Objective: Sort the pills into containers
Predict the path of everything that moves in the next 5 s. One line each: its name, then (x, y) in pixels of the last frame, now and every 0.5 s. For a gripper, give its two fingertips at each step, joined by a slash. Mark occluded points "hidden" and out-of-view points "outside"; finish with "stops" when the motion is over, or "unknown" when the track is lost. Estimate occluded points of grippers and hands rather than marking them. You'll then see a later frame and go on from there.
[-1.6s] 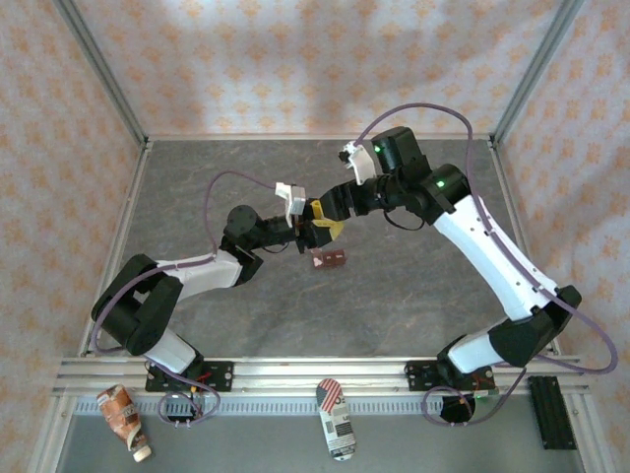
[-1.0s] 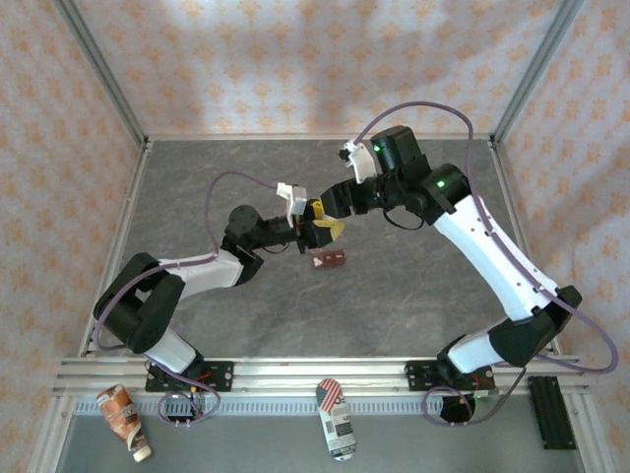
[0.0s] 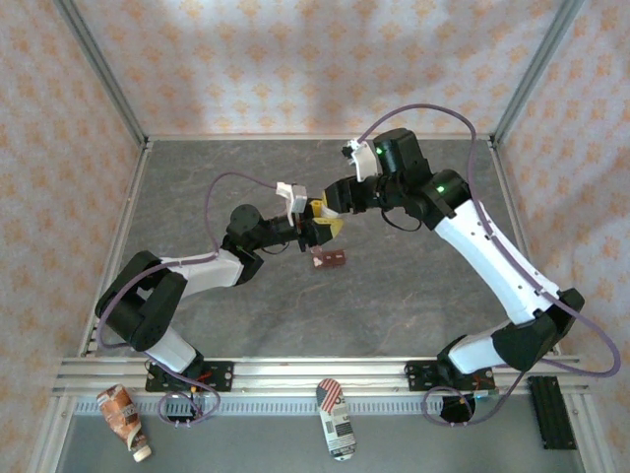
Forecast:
white pill bottle: (329, 212) (329, 209) (330, 206) hidden hidden (357, 200) (375, 214) hidden hidden (388, 235) (388, 235)
robot's left gripper: (339, 208)/(343, 220) (326, 207)/(336, 216) (332, 204)/(341, 215) (344, 204)/(350, 216) (345, 205)/(351, 217) (331, 207)/(348, 234) (295, 202)/(321, 224) (262, 205)/(296, 219) (261, 207)/(295, 220) (262, 208)/(296, 221) (259, 200)/(295, 209)
robot's right gripper: (325, 198)/(336, 194) (321, 199)/(333, 199) (338, 179)/(363, 179) (327, 198)/(348, 193) (328, 198)/(340, 195) (348, 182)/(361, 182) (375, 199)/(387, 201) (385, 211)/(398, 212) (385, 220)/(397, 222) (382, 222)/(401, 226) (379, 198)/(403, 204)

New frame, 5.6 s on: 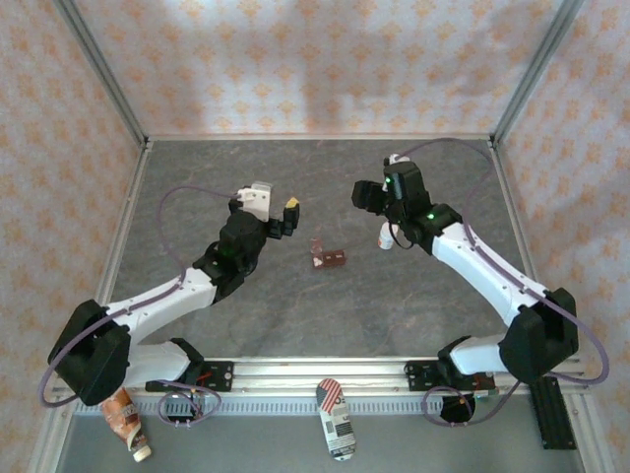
robot's left gripper: (253, 192)/(291, 199) (265, 185)/(300, 189) (267, 210)/(300, 209) (276, 223)/(302, 226) (296, 225)/(297, 225) (304, 230)/(304, 230) (310, 234)/(310, 234) (317, 234)/(317, 234) (318, 241)/(318, 241) (319, 254)/(319, 254) (321, 258)/(321, 258)
robot's right gripper: (360, 189)/(384, 193) (336, 223)/(359, 223) (336, 245)/(358, 244) (338, 252)/(359, 251) stops

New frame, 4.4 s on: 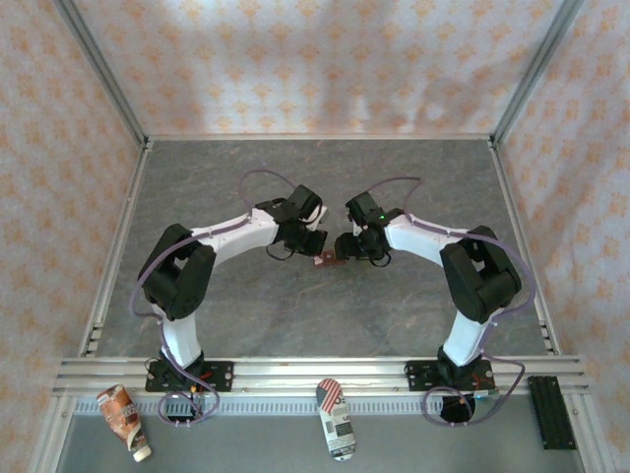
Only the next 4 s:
robot's left gripper: (319, 250)/(319, 250) (321, 258)/(321, 258) (320, 259)/(320, 259) (319, 259)/(319, 259) (319, 258)/(319, 258) (299, 205)/(322, 211) (227, 180)/(270, 183) (178, 206)/(218, 202) (190, 226)/(226, 224)
robot's right gripper: (342, 255)/(362, 254) (342, 255)/(362, 254) (342, 255)/(362, 254) (342, 255)/(362, 254) (342, 254)/(362, 254) (335, 230)/(356, 230) (383, 155)/(420, 165) (438, 195)/(472, 210) (432, 220)/(466, 230)

